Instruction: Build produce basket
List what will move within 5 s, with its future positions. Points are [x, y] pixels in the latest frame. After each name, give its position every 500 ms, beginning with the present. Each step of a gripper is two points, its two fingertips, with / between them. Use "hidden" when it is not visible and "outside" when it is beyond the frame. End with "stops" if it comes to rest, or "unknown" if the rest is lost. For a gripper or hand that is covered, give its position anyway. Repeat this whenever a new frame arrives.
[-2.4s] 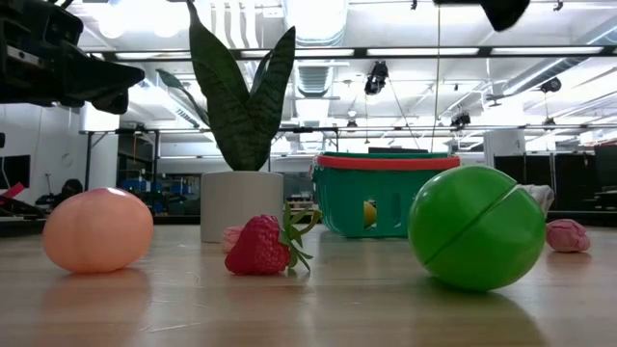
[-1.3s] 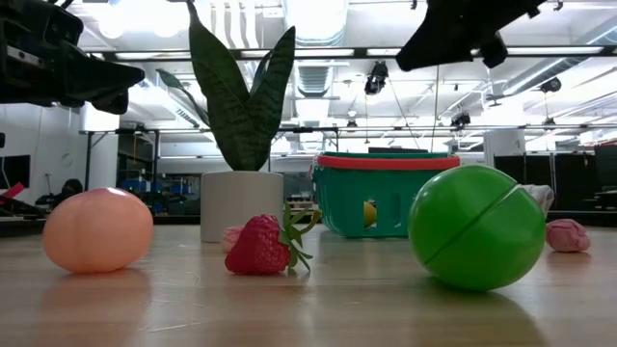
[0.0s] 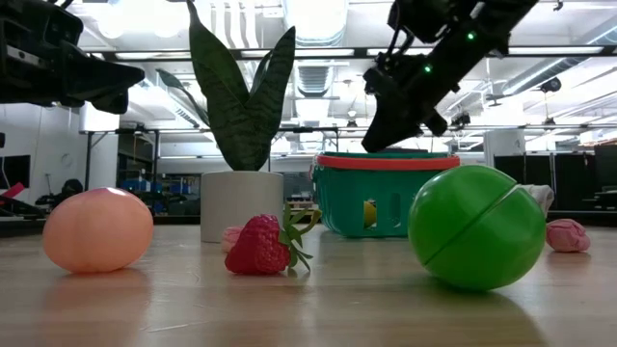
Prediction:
robot's right gripper: [367, 145]/[372, 147] [371, 130]/[375, 131] [376, 169]/[379, 169] [377, 173]/[380, 172] [378, 183]/[381, 181] [376, 185]/[379, 183] [375, 186]/[379, 183] [376, 183]/[381, 180] [396, 128]/[399, 129] [449, 8]/[445, 20] outside

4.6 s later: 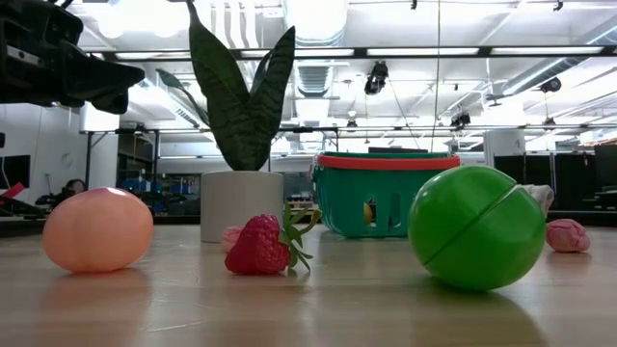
robot's right gripper: outside outside outside outside outside outside outside outside outside outside [545, 120]/[545, 122]

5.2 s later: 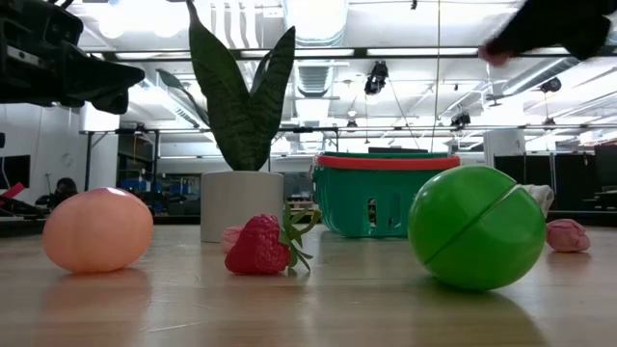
pink rosebud: [496, 52] [497, 11] hidden hidden hidden hidden [389, 36] [379, 68] [375, 91] [378, 107] [373, 137]
robot's right gripper: [489, 54]/[490, 57] [493, 12]/[492, 15] outside outside outside outside [387, 32]/[387, 34] [377, 74]/[377, 75] [370, 95]/[371, 96] [381, 118]/[382, 119] [371, 139]/[372, 140]

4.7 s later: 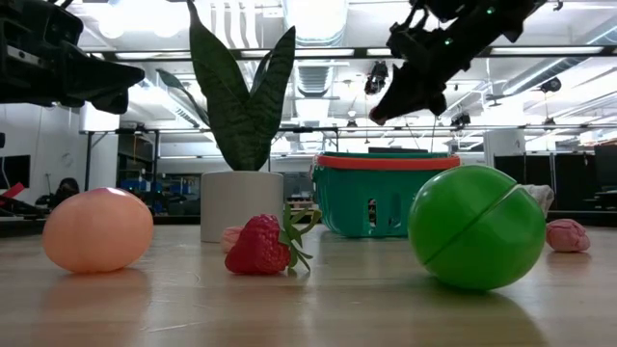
pink rosebud: [379, 115] [373, 137] hidden [372, 199] [372, 204] [372, 216] stops
robot's right gripper: [376, 118]/[377, 120] [375, 149]/[376, 149] [380, 162]/[382, 162] [377, 174]/[379, 173] [378, 174]/[381, 173] [377, 175]/[384, 172] [356, 72]/[367, 76] outside outside [551, 14]/[515, 43] [579, 96]/[538, 110]

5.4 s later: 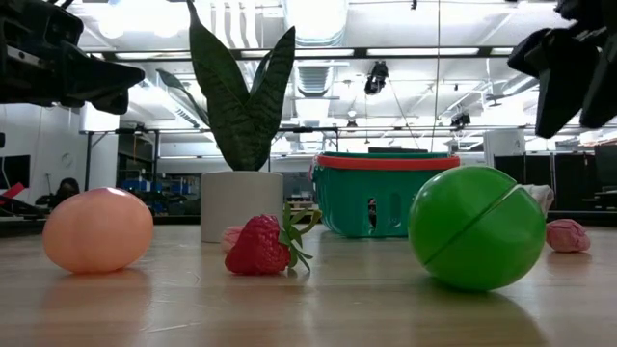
pink rosebud: [567, 235] [567, 235] [567, 235] [567, 235] [568, 235] [558, 205] [542, 160] hidden hidden hidden hidden
robot's right gripper: [587, 126]/[544, 134] [593, 192]/[552, 190] [591, 234]/[551, 228] [585, 247]/[547, 240] [573, 245]/[553, 241] [564, 235]/[555, 233] [508, 63]/[499, 70] outside outside outside outside

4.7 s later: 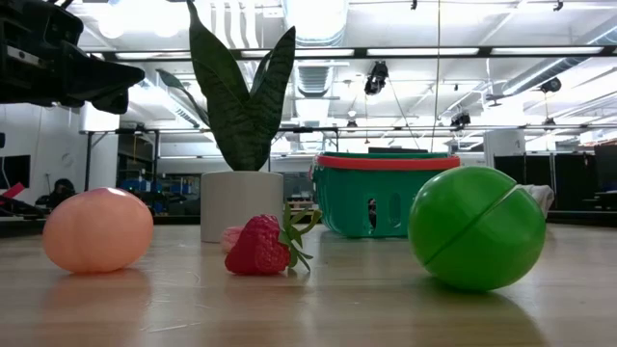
pink rosebud: hidden hidden hidden hidden [420, 28] [392, 75] [367, 120] hidden hidden hidden hidden
robot's right gripper: outside outside outside outside [418, 44]/[419, 45] [394, 98]/[395, 99] [359, 121]/[361, 121] [360, 162]/[361, 161] [376, 176]/[378, 175] stops

